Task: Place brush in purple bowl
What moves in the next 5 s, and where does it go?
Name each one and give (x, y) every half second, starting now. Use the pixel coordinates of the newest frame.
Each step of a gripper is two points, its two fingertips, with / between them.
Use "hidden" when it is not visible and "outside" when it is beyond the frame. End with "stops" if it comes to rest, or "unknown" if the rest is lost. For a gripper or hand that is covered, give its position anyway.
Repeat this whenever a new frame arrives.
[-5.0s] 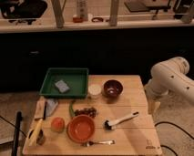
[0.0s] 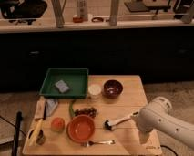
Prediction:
white dish brush with black bristles: (120, 121) (120, 121) (120, 121) (120, 121) (120, 121) (120, 121) (120, 121) (121, 121) (123, 120) (125, 119) (127, 118)
robot's right gripper: (141, 143)/(131, 120) (140, 142)/(130, 119) (140, 142)/(129, 120) (139, 141)/(128, 120) (139, 141)/(128, 120) (136, 137)/(125, 117) (132, 133)/(121, 114) (127, 126)/(120, 114) (124, 120)/(123, 118) (126, 120)/(125, 118) (132, 115)/(131, 114)

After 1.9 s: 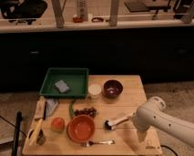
white dish brush with black bristles: (120, 121) (120, 121) (120, 121) (121, 121) (122, 120) (124, 119) (126, 118) (126, 115) (125, 112) (124, 108) (123, 105)
robot's right gripper: (139, 141)/(128, 120) (137, 138)/(125, 118) (133, 134)/(122, 114) (128, 128)/(120, 113) (125, 121)/(122, 117) (125, 119)/(124, 118) (130, 116)/(130, 115) (132, 112)/(131, 111) (133, 107)/(133, 106) (134, 103)/(133, 102) (134, 98)/(133, 97)

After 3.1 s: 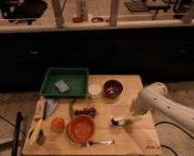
white dish brush with black bristles: (127, 118) (126, 114) (125, 111) (124, 107) (123, 104) (122, 101) (121, 97) (119, 94) (118, 90) (117, 87) (116, 83)
robot's right gripper: (132, 115)/(131, 114) (132, 110)/(131, 109) (134, 106)/(133, 105) (134, 101)/(133, 100) (134, 97)/(133, 96) (133, 93)/(133, 92) (131, 90)/(131, 89) (130, 88)/(129, 87) (127, 86)/(126, 85) (124, 85)/(123, 84) (122, 84)/(121, 83)

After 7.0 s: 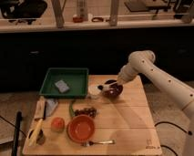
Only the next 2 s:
robot's right gripper: (118, 85)/(117, 84) (117, 86)/(117, 85) (116, 84)/(116, 83) (114, 83)/(114, 82) (113, 84)/(112, 83)

